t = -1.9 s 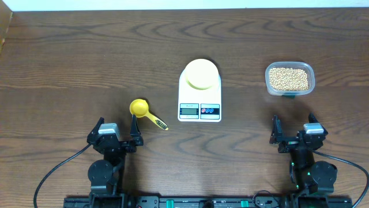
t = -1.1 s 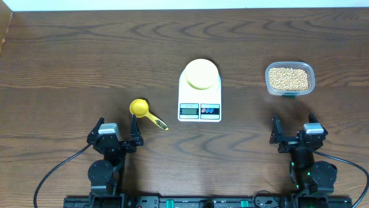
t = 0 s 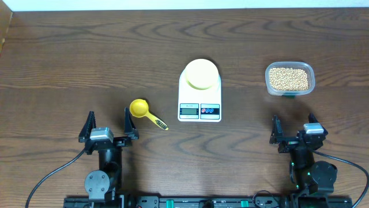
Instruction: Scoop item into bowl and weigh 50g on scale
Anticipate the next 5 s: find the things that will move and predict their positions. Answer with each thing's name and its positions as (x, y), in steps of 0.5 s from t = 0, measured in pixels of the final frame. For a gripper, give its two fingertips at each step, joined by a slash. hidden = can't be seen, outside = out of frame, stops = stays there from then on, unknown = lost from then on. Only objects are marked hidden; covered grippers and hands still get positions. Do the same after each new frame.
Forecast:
robot's left gripper: (95, 113)/(126, 111) (90, 113)/(123, 111) (85, 114)/(120, 112) (88, 113)/(121, 111) (95, 113)/(127, 111) (114, 116)/(141, 118) (116, 122)/(142, 117) (124, 118)/(147, 109) (119, 124)/(140, 108) (124, 124)/(142, 109) (127, 115)/(140, 104)

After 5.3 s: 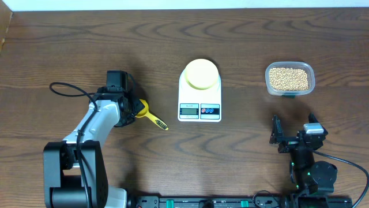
yellow measuring scoop: (145, 112) (145, 112) (145, 112) (151, 110) (149, 115) (147, 120) (146, 123) (148, 123) (149, 123) (150, 124) (153, 125)
robot's left gripper: (128, 114)/(139, 104) (130, 111)/(138, 105) (133, 113)/(136, 109) (140, 111)/(140, 110) (127, 112)/(127, 111) (130, 126)/(131, 126) (138, 126)/(139, 126) (139, 116)/(139, 115) (140, 122)/(140, 122) (140, 134)/(140, 133) (142, 134)/(142, 133)
robot's right gripper: (275, 116)/(308, 114) (275, 116)/(308, 114) (275, 116)/(308, 114) (275, 116)/(308, 114) (275, 116)/(308, 114) (275, 116)/(308, 114) (275, 116)/(308, 114) (275, 116)/(308, 114) (275, 116)/(308, 114) (275, 116)/(306, 114) (257, 125)/(265, 124)

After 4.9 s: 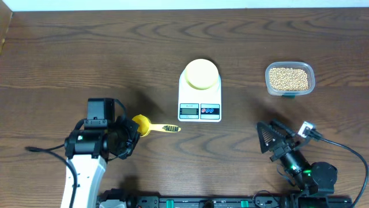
yellow measuring scoop: (150, 126) (166, 121) (172, 120) (172, 121) (172, 121) (175, 121) (181, 120) (185, 120) (186, 121) stops
robot's left gripper: (140, 134)/(140, 133) (158, 125)/(158, 124) (162, 124)/(162, 123) (161, 125)/(162, 124) (162, 125)/(162, 124) (163, 126)/(164, 125) (173, 124)/(173, 123) (173, 124)/(173, 123) (176, 126)/(177, 125) stops
robot's right gripper: (258, 124)/(269, 122) (256, 126)/(263, 123) (233, 122)/(241, 122) (225, 121)/(233, 122) (205, 128)/(216, 124) (189, 125)/(196, 125) (190, 124)/(195, 125) (192, 125)/(193, 125) stops

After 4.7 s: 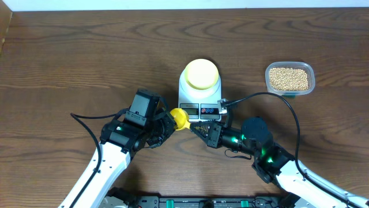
yellow measuring scoop: (187, 122) (187, 122) (186, 125) (186, 126) (184, 121) (182, 122) (183, 122) (184, 122) (186, 124) (190, 126) (236, 124)
robot's left gripper: (176, 126)/(176, 126) (176, 126)/(176, 126) (176, 126)/(176, 126) (176, 126)/(176, 126) (172, 124)/(173, 123) (171, 127)/(172, 127) (172, 126)/(173, 125) (173, 127)/(173, 126) (176, 128)/(176, 128) (168, 134)/(180, 119) (153, 121)/(166, 110)
robot's right gripper: (191, 126)/(191, 126) (190, 126)/(191, 126) (190, 127)/(191, 127) (189, 131)/(189, 131) (187, 130)/(191, 129) (189, 128)/(192, 128) (189, 128)/(192, 128) (190, 128)/(192, 128) (191, 128)/(191, 128) (193, 128)/(193, 128) (243, 132)/(243, 132)

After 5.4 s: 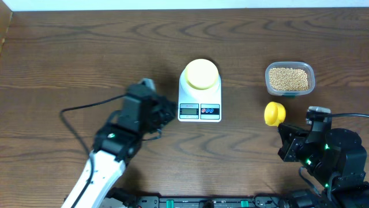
yellow measuring scoop: (279, 120) (282, 117) (286, 116) (287, 116) (287, 116) (287, 116) (287, 116) (285, 116) (282, 102) (279, 96) (284, 96)
robot's left gripper: (177, 106)/(177, 106) (205, 110)/(205, 109) (204, 109)/(205, 109) (204, 108)/(205, 108) (205, 108)/(205, 108) (206, 109)/(207, 108) (205, 112)/(206, 111) (181, 119)/(182, 118) (123, 104)/(125, 103) (92, 119)/(114, 98) (98, 112)/(119, 92)
robot's right gripper: (280, 125)/(280, 125) (282, 123)/(282, 123) (288, 122)/(288, 122) (288, 121)/(288, 121) (288, 121)/(288, 121) (288, 121)/(288, 121) (288, 121)/(288, 121) (285, 122)/(285, 122) (284, 109)/(284, 109) (273, 97)/(273, 97) (285, 98)/(285, 98)

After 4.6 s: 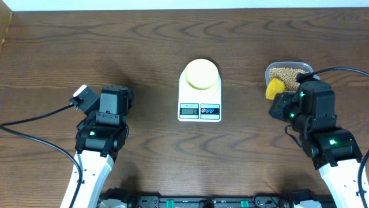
yellow measuring scoop: (278, 95) (285, 96) (296, 92) (295, 91) (294, 90) (293, 88) hidden hidden (295, 79) (298, 81) (300, 83)
robot's left gripper: (92, 118)/(114, 97) (99, 113)/(120, 92) (125, 118)/(153, 117) (130, 113)/(157, 124) (140, 105)/(162, 128) stops
robot's right gripper: (277, 96)/(277, 96) (285, 99)/(285, 99) (295, 96)/(295, 96) (297, 92)/(297, 92) (293, 96)/(293, 96) (294, 91)/(294, 91) (294, 86)/(294, 86) (288, 87)/(288, 87) (286, 88)/(286, 88) (295, 89)/(295, 89) (301, 87)/(301, 87)

